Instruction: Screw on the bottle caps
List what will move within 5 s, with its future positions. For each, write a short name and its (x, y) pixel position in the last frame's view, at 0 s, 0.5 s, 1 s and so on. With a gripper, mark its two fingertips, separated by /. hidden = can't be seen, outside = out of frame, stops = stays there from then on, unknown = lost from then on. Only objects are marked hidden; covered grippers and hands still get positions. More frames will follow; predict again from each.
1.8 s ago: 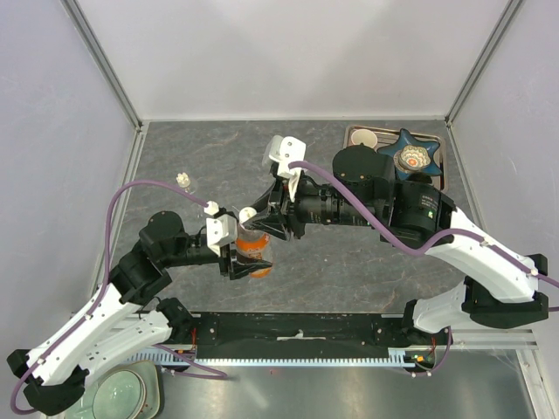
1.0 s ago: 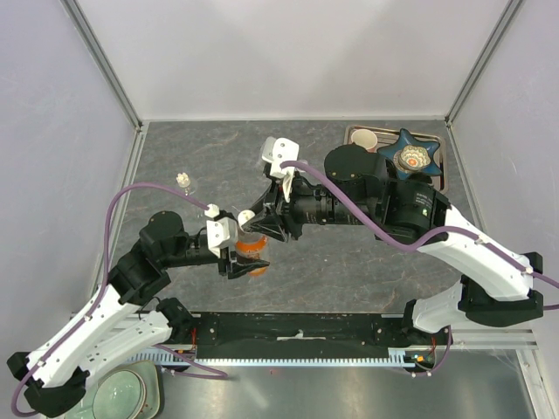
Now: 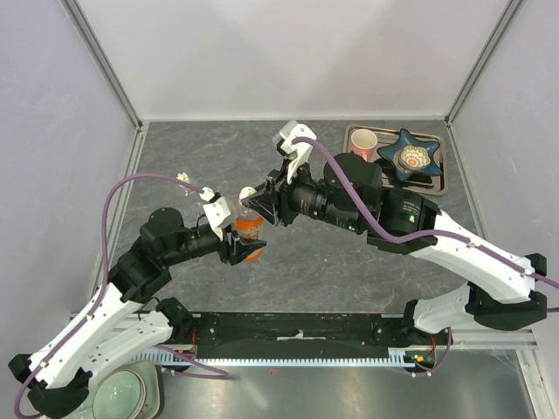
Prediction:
orange-labelled clear bottle: (250, 230) (247, 226) (248, 231) (250, 239) (251, 247) (249, 250) (247, 252) (245, 246) (243, 240) (242, 231) (243, 234)
white bottle cap: (248, 195) (244, 190) (246, 197) (249, 207) (254, 219) (255, 224) (256, 227) (251, 221) (246, 215) (241, 207) (236, 210)
robot's left gripper: (256, 222)/(265, 240) (254, 219)/(264, 236) (254, 220)/(264, 238) (260, 233)/(265, 253) (258, 243)/(262, 264) (254, 250)/(258, 270) (249, 244)/(254, 264) (244, 238)/(252, 256) (247, 228)/(256, 247) (249, 219)/(258, 238) (250, 217)/(259, 237)
robot's right gripper: (246, 200)/(253, 192) (244, 197)/(252, 189) (244, 198)/(252, 188) (248, 214)/(253, 203) (253, 229)/(258, 218) (254, 239)/(259, 229) (254, 232)/(261, 223) (249, 223)/(260, 215) (244, 222)/(257, 212) (248, 221)/(262, 209) (260, 230)/(276, 208)

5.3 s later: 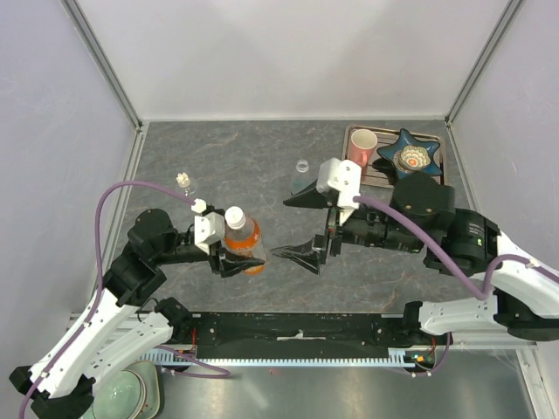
orange-labelled clear bottle: (245, 243) (242, 266) (242, 265) (243, 264) (243, 264) (242, 263) (241, 262) (242, 259) (243, 255) (244, 248) (244, 242)
white bottle cap: (234, 216) (227, 238) (228, 236) (229, 234) (229, 233) (228, 232) (227, 232) (228, 227) (231, 221) (236, 214) (240, 206)
robot's left gripper: (262, 238)/(264, 261) (265, 264)/(259, 288) (265, 264)/(259, 288) (265, 262)/(260, 286) (265, 261)/(260, 285) (264, 259)/(260, 283) (264, 259)/(260, 283) (263, 257)/(259, 280) (262, 252)/(260, 275) (261, 247)/(261, 269) (259, 236)/(261, 257)
robot's right gripper: (272, 248)/(282, 203) (234, 253)/(231, 202) (224, 247)/(216, 205) (221, 247)/(214, 215) (225, 246)/(219, 217) (226, 241)/(221, 219) (222, 240)/(218, 219) (221, 237)/(218, 224) (225, 229)/(224, 216) (228, 219)/(228, 206) (233, 209)/(235, 197)

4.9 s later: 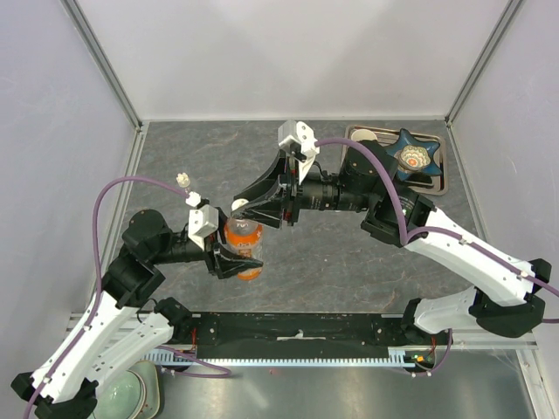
orange-labelled clear bottle: (245, 243) (243, 237) (241, 234) (239, 231) (236, 228) (235, 228) (238, 234) (238, 234) (237, 234) (236, 233) (230, 232)
white bottle cap: (240, 207) (240, 201) (240, 198) (238, 195) (234, 191) (230, 192) (229, 201) (220, 214) hidden (229, 329) (229, 329)
robot's left gripper: (259, 239)/(261, 261) (256, 232)/(261, 252) (255, 230)/(260, 250) (252, 224)/(259, 244) (248, 219)/(256, 237) (248, 221)/(257, 239) (254, 227)/(260, 247) (254, 228)/(260, 248) (255, 230)/(260, 250) (256, 236)/(260, 255) (234, 227)/(245, 243)
robot's right gripper: (234, 212)/(235, 200) (235, 202)/(237, 191) (234, 201)/(236, 191) (229, 199)/(233, 187) (224, 195)/(230, 184) (221, 197)/(227, 186) (219, 215)/(226, 194) (217, 226)/(227, 192) (226, 214)/(236, 171) (263, 205)/(277, 179) (265, 302)/(270, 284)

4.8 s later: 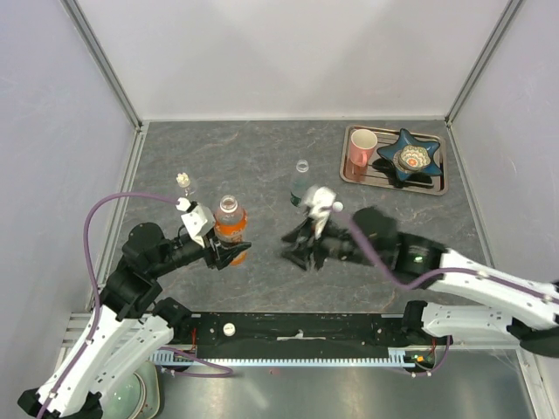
orange-labelled clear bottle: (231, 230) (227, 235) (224, 239) (224, 238) (224, 238) (224, 236) (228, 239) (234, 255) (238, 261) stops
white bottle cap: (229, 329) hidden hidden hidden hidden hidden (255, 249) (259, 245) (259, 242) (255, 240) (247, 241)
robot's left gripper: (240, 225)/(251, 242) (225, 229)/(238, 244) (221, 237)/(232, 254) (220, 236)/(231, 254) (222, 236)/(233, 254) (223, 236)/(233, 254) (227, 235)/(237, 254) (239, 256)/(242, 277) (242, 258)/(244, 279) (244, 254)/(247, 275) (244, 254)/(247, 275)
robot's right gripper: (275, 253)/(281, 240) (255, 329)/(258, 309) (223, 333)/(226, 313) (226, 335)/(228, 317) (229, 333)/(230, 322) (228, 335)/(229, 326) (246, 275)/(250, 265) (259, 232)/(262, 221) (261, 250)/(263, 238) (255, 246)/(256, 234) (245, 247)/(246, 235)

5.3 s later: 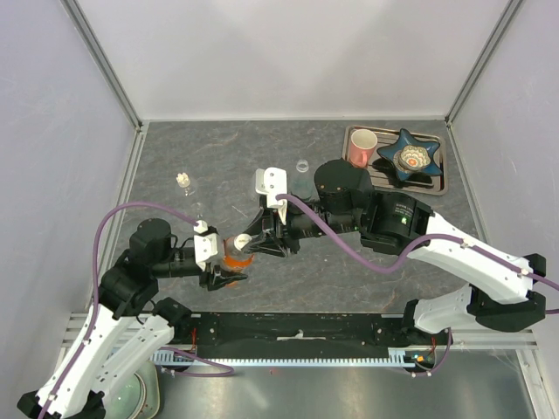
orange-labelled clear bottle: (237, 260) (236, 261) (236, 260) (237, 257) (238, 251) (238, 245) (235, 238) (232, 236) (230, 232) (228, 229) (225, 228)
white bottle cap: (243, 242) (241, 239) (243, 237) (245, 232) (245, 225) (244, 216) (240, 206) (236, 204) (234, 202) (231, 200) (228, 198)
robot's left gripper: (244, 254)/(247, 275) (244, 256)/(247, 277) (243, 258)/(246, 278) (243, 256)/(247, 275) (242, 251)/(246, 270) (240, 237)/(247, 255) (238, 235)/(247, 252) (240, 232)/(248, 249) (234, 227)/(245, 243) (225, 225)/(238, 239) (223, 223)/(236, 236)
robot's right gripper: (244, 246)/(244, 234) (243, 243)/(244, 232) (245, 238)/(246, 227) (247, 235)/(248, 224) (247, 233)/(248, 223) (243, 217)/(246, 207) (240, 212)/(243, 202) (238, 209)/(242, 200) (231, 206)/(237, 198) (228, 204)/(237, 199) (225, 201)/(235, 198)

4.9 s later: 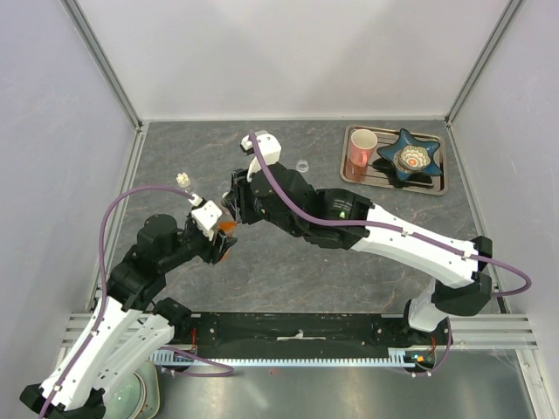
orange-labelled clear bottle: (225, 229) (220, 220) (223, 233) (234, 260) (235, 267) (235, 266) (235, 264) (236, 259) (238, 251) (237, 234) (229, 219)
white bottle cap: (229, 199) (221, 190) (220, 203) (225, 231) (224, 239) (224, 237) (224, 235) (225, 228) (227, 218) (227, 195) (216, 175)
robot's left gripper: (223, 224)/(236, 237) (225, 207)/(239, 221) (244, 221)/(253, 240) (259, 267)/(250, 289) (258, 270)/(248, 292) (258, 267)/(250, 290) (258, 264)/(250, 287) (258, 261)/(252, 284) (259, 250)/(255, 273) (255, 230)/(259, 249) (240, 213)/(251, 227)
robot's right gripper: (226, 202)/(235, 198) (216, 223)/(248, 207) (259, 232)/(278, 197) (240, 246)/(228, 204) (231, 249)/(214, 221) (224, 245)/(211, 225) (222, 245)/(212, 231) (221, 242)/(214, 231) (222, 227)/(218, 215) (221, 199)/(223, 188) (206, 173)/(218, 167)

